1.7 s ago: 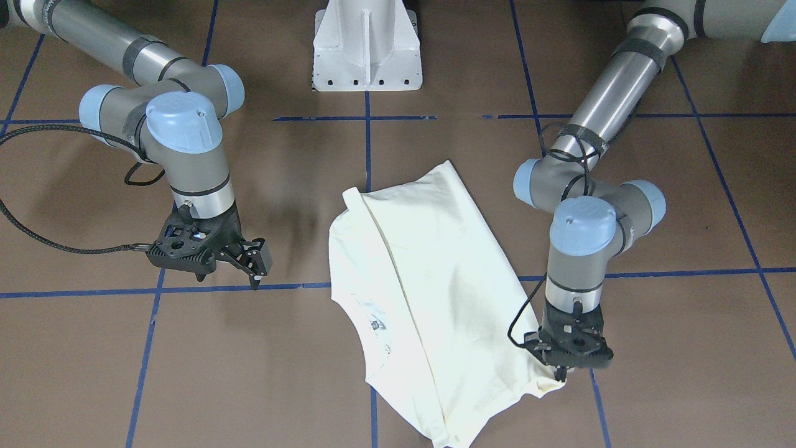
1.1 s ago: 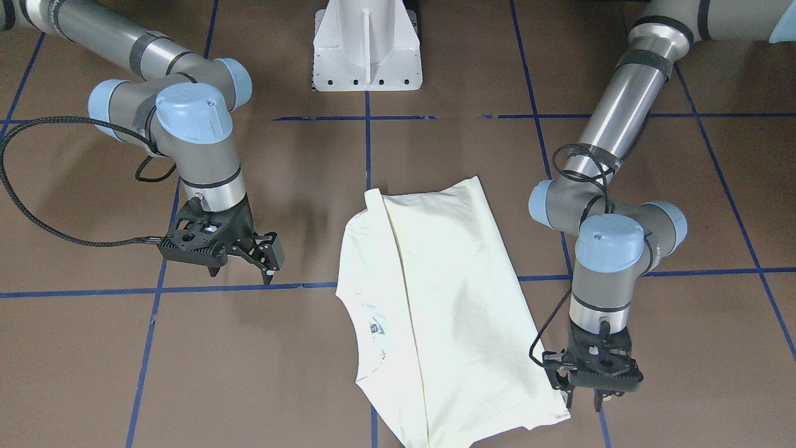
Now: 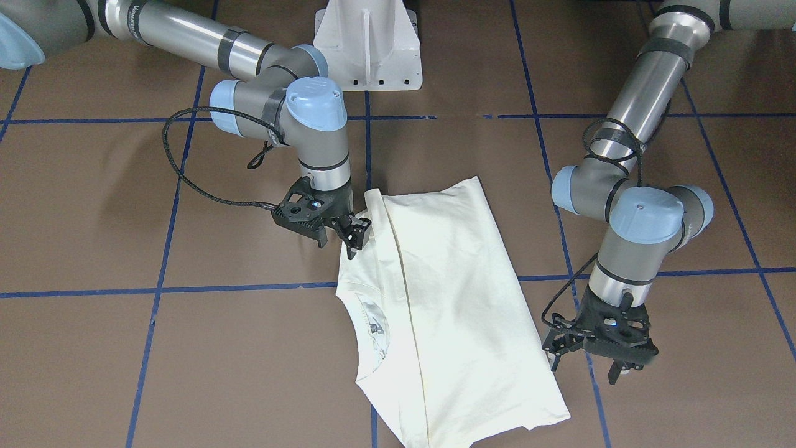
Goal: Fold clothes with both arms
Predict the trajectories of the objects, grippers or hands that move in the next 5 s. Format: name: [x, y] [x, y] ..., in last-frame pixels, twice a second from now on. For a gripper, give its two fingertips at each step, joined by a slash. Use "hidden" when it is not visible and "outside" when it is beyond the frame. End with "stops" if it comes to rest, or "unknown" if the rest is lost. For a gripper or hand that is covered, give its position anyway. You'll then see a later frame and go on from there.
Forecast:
white T-shirt: [442, 315] [442, 315] [442, 315] [438, 314] [419, 302] [391, 282] [379, 274] stops
robot's right gripper: [352, 257]/[324, 246] [359, 243]/[336, 234] [359, 238]/[341, 231] [347, 238]/[346, 238] [316, 224]/[315, 224] [303, 186]/[301, 186] [315, 176]/[289, 174] [334, 156]/[294, 162] [334, 154]/[304, 160] [339, 154]/[309, 161] [338, 157]/[309, 164]

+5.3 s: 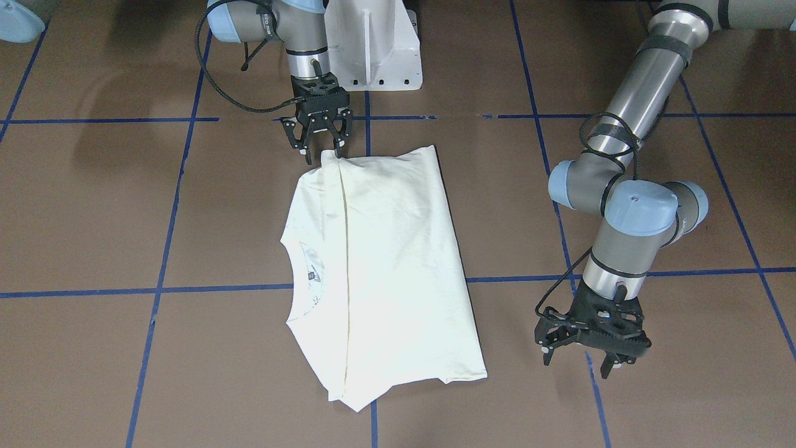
robot's left gripper: [601, 376]/[547, 363] [601, 376]/[547, 363] [601, 376]/[547, 363] [600, 376]/[547, 363] [599, 376]/[546, 363] [598, 375]/[545, 362] [594, 373]/[541, 360] [572, 360]/[521, 347] [508, 269]/[465, 259] [468, 175]/[434, 169] [443, 156]/[424, 156]
robot's right gripper: [338, 158]/[311, 164] [344, 155]/[318, 162] [341, 157]/[323, 161] [332, 160]/[332, 160] [320, 163]/[320, 163] [305, 161]/[305, 161] [310, 158]/[296, 160] [329, 145]/[288, 151] [325, 148]/[289, 147] [313, 160]/[281, 155] [310, 164]/[278, 158]

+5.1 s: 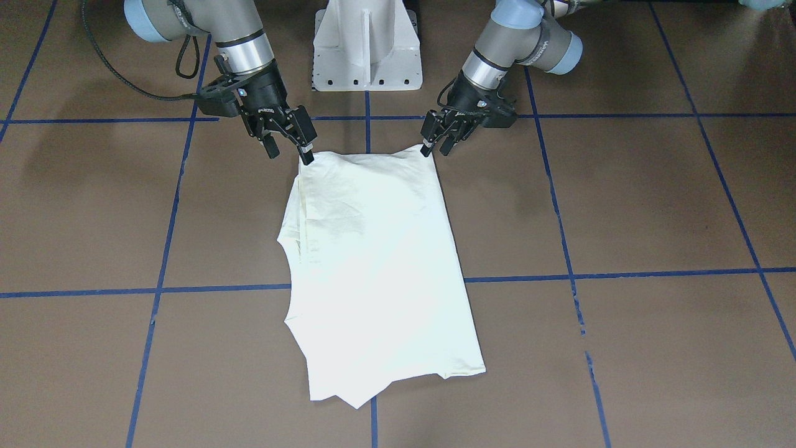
robot's left gripper: [441, 155]/[423, 156] [433, 153]/[416, 154] [428, 156]/[411, 157] [419, 156]/[417, 156] [417, 155]/[416, 155] [415, 154]/[414, 154] [414, 153]/[413, 153] [414, 153]/[414, 153] [414, 153]/[413, 153] [413, 153]/[413, 153] [410, 145]/[409, 145]
robot's right gripper: [309, 164]/[278, 158] [309, 165]/[277, 159] [309, 165]/[277, 159] [308, 168]/[277, 161] [304, 179]/[280, 170] [308, 192]/[280, 180] [315, 197]/[288, 185] [313, 193]/[285, 180] [313, 191]/[291, 181] [309, 188]/[300, 184] [308, 179]/[306, 178]

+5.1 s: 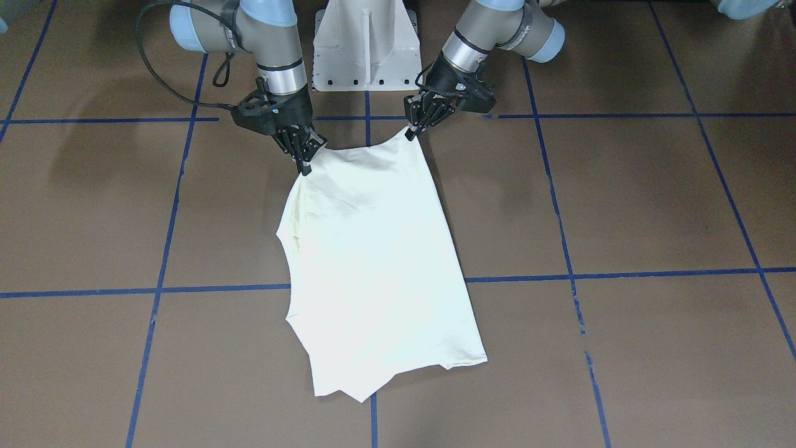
white T-shirt: [377, 265] [380, 242] [383, 219] [386, 200] [389, 208] [392, 216] [394, 223] [395, 229] stops
robot's left gripper: [408, 139]/[408, 139] [411, 66]/[410, 66] [420, 71]/[419, 71] [446, 145]/[445, 145] [455, 205]/[455, 205] [461, 217]/[454, 217] [494, 221]/[454, 216] [502, 221]/[454, 214] [501, 220]/[453, 213] [499, 220]/[451, 213] [493, 217]/[451, 204]
robot's right gripper: [307, 173]/[305, 173] [295, 117]/[294, 116] [299, 120]/[298, 120] [309, 170]/[307, 169] [331, 234]/[329, 233] [339, 253]/[324, 247] [368, 226]/[324, 219] [375, 220]/[331, 217] [355, 254]/[311, 249] [342, 298]/[295, 289] [342, 318]/[291, 308]

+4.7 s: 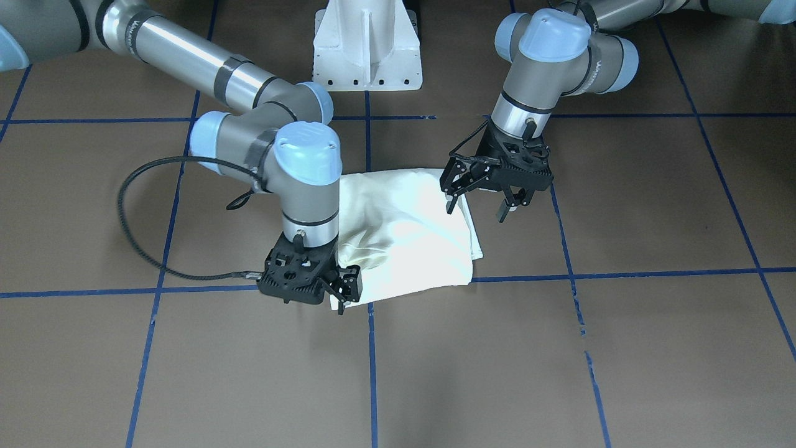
white T-shirt: [396, 233] [396, 233] [396, 232] [397, 231] [397, 230] [399, 227] [408, 215] [414, 208] stops
robot's left gripper: [497, 220]/[450, 212] [486, 216]/[447, 200] [464, 209]/[433, 190] [457, 204]/[439, 193] [455, 199]/[438, 189] [446, 173]/[446, 173] [449, 154]/[448, 153] [455, 142]/[454, 141] [456, 145]/[455, 145] [455, 144]/[454, 143] [477, 157]/[456, 130]

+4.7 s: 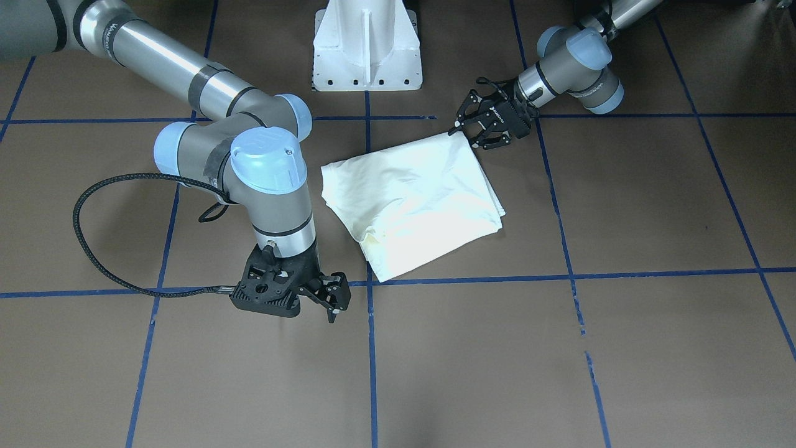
robot's left gripper: [458, 147]/[450, 137] [492, 162]/[469, 131] [480, 160]/[454, 134] [451, 145]/[425, 126] [450, 143]/[425, 125] [453, 139]/[427, 121] [456, 130]/[422, 112] [537, 166]/[488, 148] [748, 200]/[679, 179] outside outside
robot's right gripper: [332, 319]/[282, 310] [334, 314]/[283, 306] [326, 313]/[275, 306] [323, 314]/[272, 306] [323, 314]/[272, 306] [321, 315]/[271, 308] [282, 316]/[227, 311] [113, 288]/[42, 295] outside outside outside

